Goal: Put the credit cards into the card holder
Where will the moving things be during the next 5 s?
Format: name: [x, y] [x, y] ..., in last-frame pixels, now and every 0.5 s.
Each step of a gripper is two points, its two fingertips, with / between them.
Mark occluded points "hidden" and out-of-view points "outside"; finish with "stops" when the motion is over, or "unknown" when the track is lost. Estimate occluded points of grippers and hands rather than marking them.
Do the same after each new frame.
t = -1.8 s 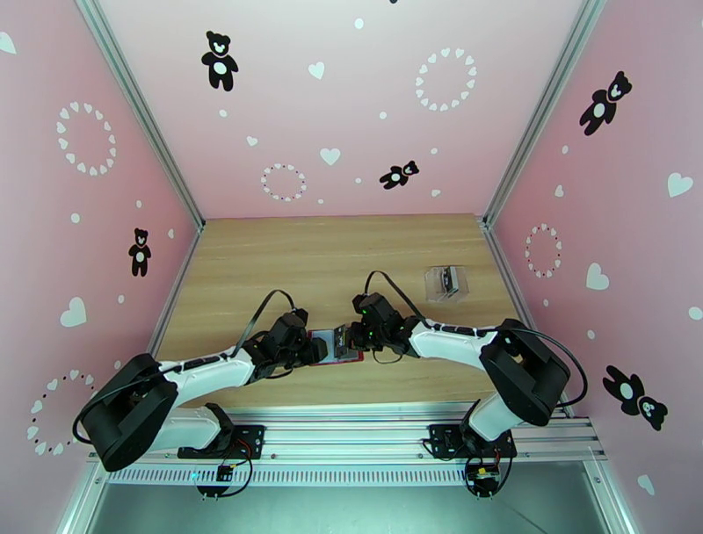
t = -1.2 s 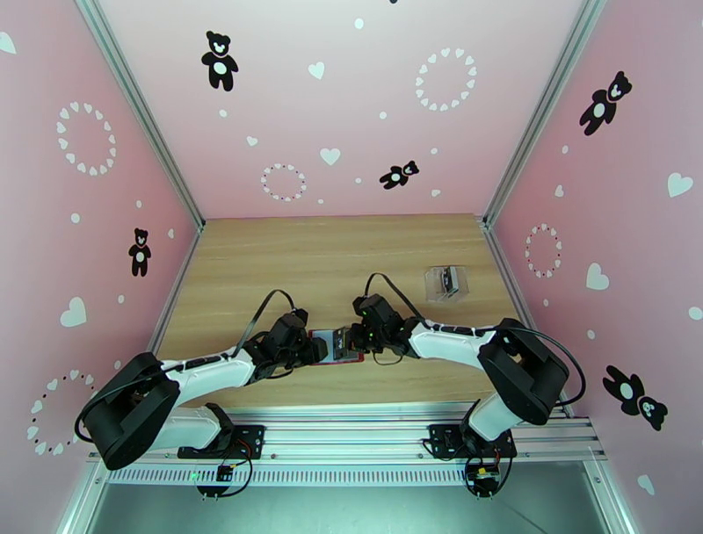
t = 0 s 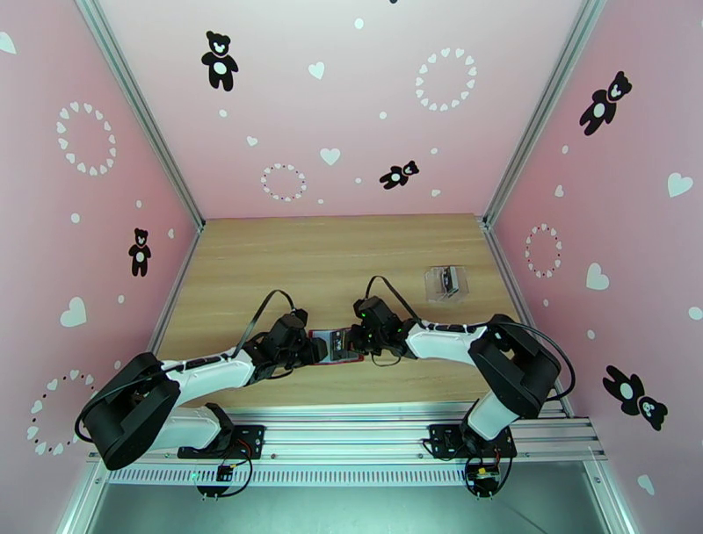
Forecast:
right gripper: [346, 345]/[346, 340] [347, 345]/[347, 338] [341, 342]/[341, 335] [338, 342]/[338, 335] [331, 342]/[331, 335] stops

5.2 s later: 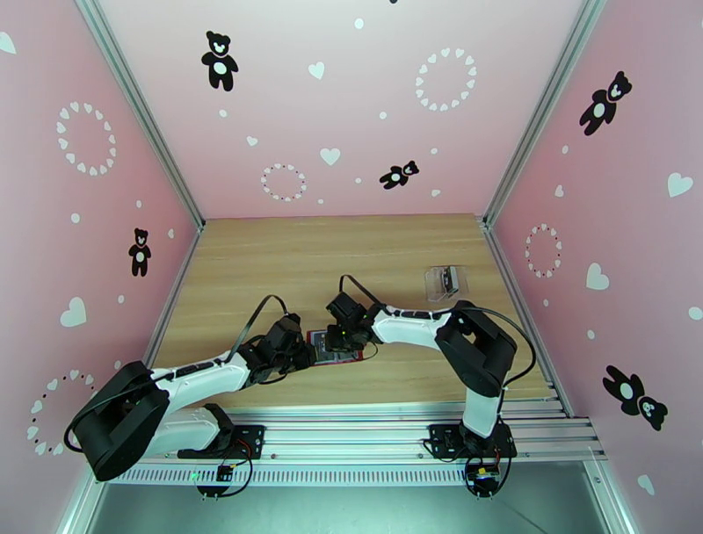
left gripper: [314, 356]/[313, 352] [315, 354]/[314, 348] [314, 355]/[313, 349] [314, 355]/[313, 349] [320, 353]/[319, 345] [321, 353]/[320, 343] [322, 353]/[320, 343] [322, 352]/[320, 343] [322, 350]/[321, 343] [324, 348]/[323, 342] [327, 345]/[326, 340]

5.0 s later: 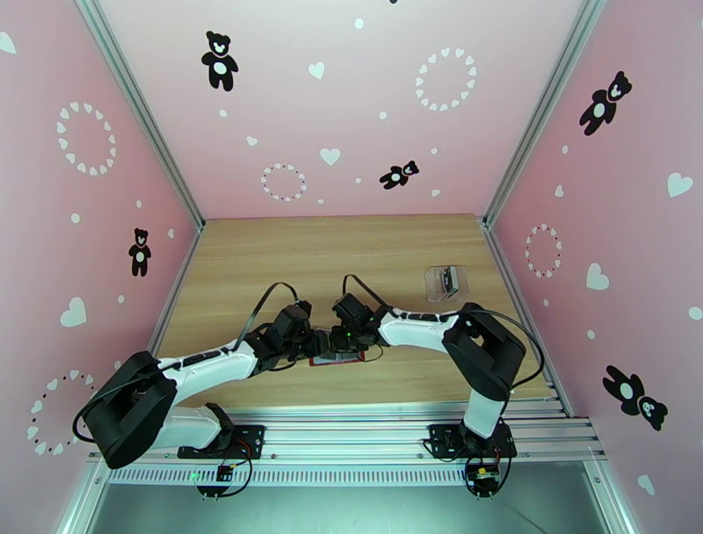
black credit card: [327, 342] [339, 343] [350, 344] stops
black credit card: [447, 279] [447, 279] [447, 279] [447, 279] [447, 279] [447, 279] [447, 279] [452, 280] [458, 280] [419, 264] [352, 297]
left gripper: [327, 345]/[326, 340] [341, 340]/[340, 332] [355, 335]/[354, 324] [330, 344]/[329, 334] [304, 353]/[303, 344] [294, 356]/[293, 348] [294, 356]/[293, 348] [294, 356]/[293, 348] [294, 356]/[293, 348] [301, 353]/[299, 345] [312, 339]/[304, 332]
right gripper: [333, 346]/[333, 340] [366, 337]/[366, 329] [399, 327]/[399, 319] [417, 309]/[421, 304] [436, 291]/[444, 289] [443, 284]/[452, 284] [445, 285]/[451, 285] [450, 283]/[455, 283] [456, 280]/[460, 280] [421, 268]/[422, 264] [360, 306]/[360, 303]

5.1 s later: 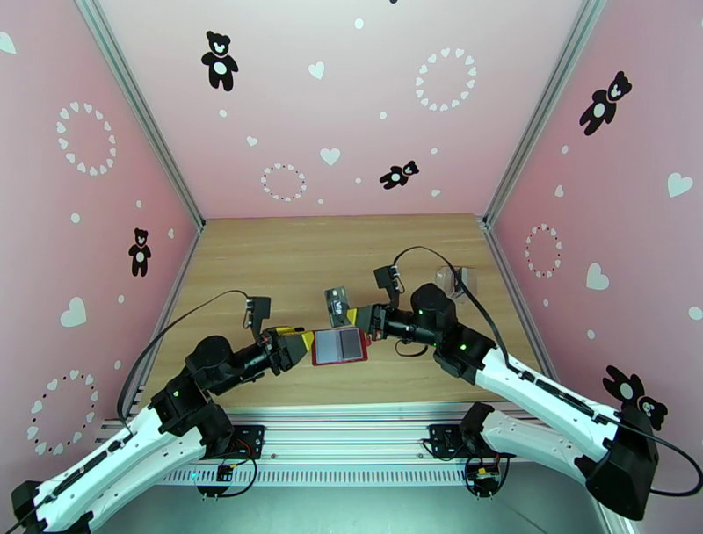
black credit card: [337, 307] [322, 311] [318, 320] [321, 331] [322, 335] [331, 337] [343, 332] [344, 319] [345, 312] [344, 318] [344, 332]
left gripper: [314, 335]/[304, 329] [318, 332]/[311, 327] [320, 337]/[316, 333] [321, 347]/[318, 344] [320, 350]/[318, 346] [312, 351]/[309, 344] [302, 351]/[299, 340] [308, 345]/[305, 337] [312, 341]/[310, 334] [314, 340]/[312, 334] [319, 343]/[317, 338]
right gripper: [347, 316]/[347, 313] [333, 321]/[333, 318] [327, 327]/[329, 322] [327, 335]/[332, 326] [329, 337]/[332, 331] [336, 339]/[337, 335] [347, 334]/[347, 330] [348, 319]/[348, 315] [349, 310]/[349, 306] [348, 315]/[348, 310] [348, 329]/[348, 324]

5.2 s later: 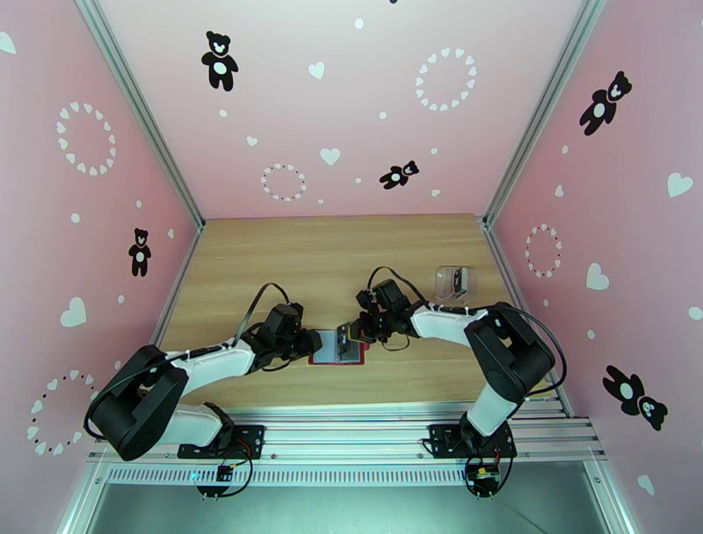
right gripper: [348, 335]/[348, 331] [348, 335]/[348, 331] [347, 339]/[347, 335] [347, 342]/[347, 337] [348, 341]/[348, 337] [351, 341]/[351, 336] [350, 341]/[350, 336] [348, 342]/[348, 338] [346, 344]/[346, 340] [340, 344]/[340, 340] [337, 346]/[337, 340]

